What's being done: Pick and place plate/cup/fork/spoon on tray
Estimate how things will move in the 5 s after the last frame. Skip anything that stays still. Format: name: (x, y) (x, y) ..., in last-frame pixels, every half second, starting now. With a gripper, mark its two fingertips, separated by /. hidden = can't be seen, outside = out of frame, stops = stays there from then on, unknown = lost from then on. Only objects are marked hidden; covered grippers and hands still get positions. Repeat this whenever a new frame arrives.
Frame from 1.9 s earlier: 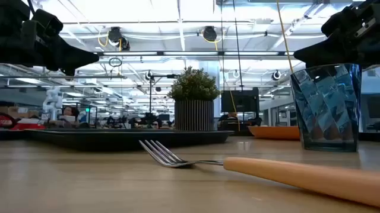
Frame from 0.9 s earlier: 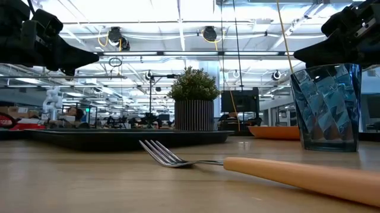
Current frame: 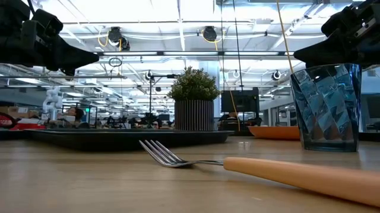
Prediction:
robot's left gripper: (99, 59)/(98, 58) (99, 59)/(98, 58) (99, 59)/(98, 58) (99, 54)/(99, 52) (97, 53)/(96, 51) (94, 26)/(93, 24) (89, 83)/(88, 82) (93, 91)/(92, 91) (124, 65)/(122, 64) (79, 85)/(76, 84) (28, 58)/outside
robot's right gripper: (296, 60)/(296, 60) (296, 60)/(296, 60) (296, 60)/(296, 60) (296, 60)/(296, 60) (296, 60)/(296, 60) (296, 60)/(296, 60) (296, 59)/(296, 59) (292, 55)/(292, 55) (294, 37)/(294, 38) (295, 39)/(292, 43) (295, 48)/(292, 54)

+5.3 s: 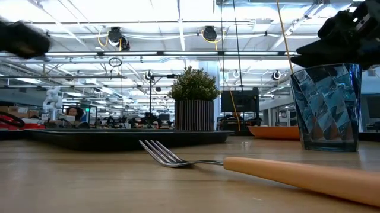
fork with pale blue handle: hidden hidden hidden hidden hidden (94, 84) (123, 88) (124, 88) (134, 103) (145, 121) (152, 125)
robot's left gripper: outside outside outside outside outside (90, 91)/(89, 91) (125, 91)/(125, 91) (129, 91)/(128, 91) (152, 103)/(151, 103) (153, 121)/(152, 121) (151, 127)/(145, 127)
robot's right gripper: (297, 58)/(293, 65) (297, 59)/(293, 67) (298, 60)/(294, 67) (298, 63)/(294, 70) (298, 62)/(294, 69) (299, 64)/(295, 71) (300, 68)/(296, 75) (300, 71)/(297, 78) (301, 74)/(298, 80) (302, 79)/(299, 86) (303, 80)/(299, 87)

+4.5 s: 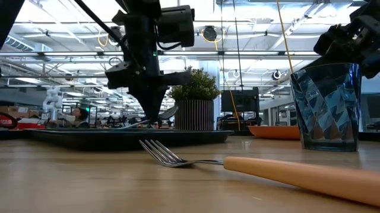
fork with pale blue handle: (145, 121) (152, 125) (159, 129) (161, 130) (161, 130) (161, 130) (161, 130) (158, 130) (153, 130) (149, 130) (147, 130)
robot's left gripper: (153, 121)/(152, 121) (151, 127)/(145, 127) (158, 121)/(149, 122) (179, 95)/(180, 95) (168, 102)/(172, 102) (170, 108)/(174, 108) (163, 129)/(167, 128) (155, 137)/(160, 137) (156, 138)/(161, 138) (152, 137)/(155, 139) (154, 137)/(156, 138)

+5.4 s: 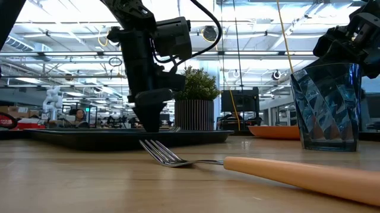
fork with pale blue handle: (147, 130) (147, 130) (148, 130) (149, 130) (151, 130) stops
robot's left gripper: (154, 136)/(156, 138) (157, 136)/(157, 138) (159, 136)/(158, 138) (160, 139)/(159, 141) (160, 141)/(159, 143) (165, 140)/(165, 142) (165, 138)/(164, 140) (167, 120)/(168, 121) (177, 77)/(176, 75) (189, 40)/(194, 28) (203, 19)/(207, 8)
robot's right gripper: (305, 78)/(302, 86) (305, 78)/(302, 86) (305, 78)/(302, 86) (305, 78)/(302, 86) (305, 78)/(302, 86) (305, 79)/(302, 86) (305, 79)/(302, 86) (305, 79)/(302, 87) (305, 79)/(302, 87) (301, 79)/(299, 87) (318, 36)/(309, 46)

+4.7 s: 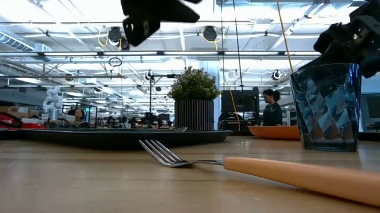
fork with orange handle: (270, 170) (270, 170) (270, 170) (270, 170) (270, 170) (270, 170) (270, 170) (270, 170) (274, 168) (278, 166) (278, 166)
robot's left gripper: (198, 18)/(200, 3) outside (214, 21)/(216, 16) (169, 2)/outside (139, 0)/outside (125, 2)/outside (121, 7)/(116, 2) (121, 7)/(116, 2) (120, 13)/(115, 8) stops
robot's right gripper: (301, 76)/(297, 83) outside outside outside outside outside/(195, 15) (190, 52)/(205, 75) (222, 67)/(238, 92) (222, 104)/(237, 124) (233, 124)/(241, 133) (222, 106)/(235, 120)

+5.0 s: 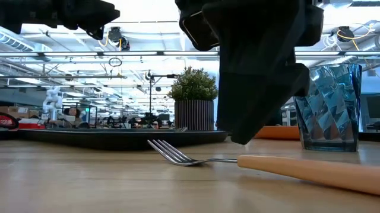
fork with orange handle: (278, 166) (278, 166) (280, 163) (252, 76) (208, 65) (175, 63) (181, 91) (169, 106) (172, 107) (178, 112) (173, 117)
robot's left gripper: (120, 13)/(115, 8) (120, 15)/(115, 10) (120, 15)/(115, 10) (120, 16)/(115, 11) (120, 15)/(115, 11) (120, 17)/(115, 12) (122, 24)/(118, 18) (126, 14)/(123, 11) outside outside outside
robot's right gripper: (222, 106)/(235, 120) (246, 155)/(256, 162) (284, 186)/(284, 186) (209, 61)/(210, 63) (165, 17)/(166, 18) (180, 66)/(181, 66) (189, 90)/(190, 91) (175, 104)/(176, 105) (178, 105)/(179, 106) (186, 112)/(187, 113) (173, 120)/(174, 123)

